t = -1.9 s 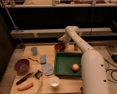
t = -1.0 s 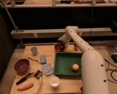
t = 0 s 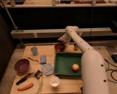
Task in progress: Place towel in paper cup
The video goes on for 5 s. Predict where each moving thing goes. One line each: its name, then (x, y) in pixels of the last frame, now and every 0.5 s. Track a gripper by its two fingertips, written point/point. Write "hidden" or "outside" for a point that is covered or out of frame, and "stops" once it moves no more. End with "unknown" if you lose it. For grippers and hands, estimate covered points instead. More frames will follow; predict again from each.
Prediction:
robot's right gripper: (65, 48)/(59, 40) (66, 47)/(59, 40) (67, 44)/(58, 37) (67, 49)/(54, 45) (66, 51)/(52, 47) (60, 52)/(45, 52) (48, 59)/(34, 61) (48, 66)/(34, 68) (50, 69)/(36, 69) (51, 69)/(38, 68) (51, 69)/(39, 68)

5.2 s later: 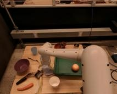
blue-gray towel: (48, 69) (48, 69) (47, 70) (46, 70) (47, 70) (50, 74) (51, 82) (53, 87) (54, 87) (54, 85) (54, 83)
robot's right gripper: (51, 69)/(39, 68) (51, 69)/(39, 68) (49, 70)/(42, 69) (45, 70)/(45, 70) (47, 69)/(46, 69) (51, 71)/(50, 71) (51, 80)/(50, 80) (52, 85)/(51, 85) (56, 85)/(52, 84) (60, 83)/(48, 79) (61, 83)/(47, 78)

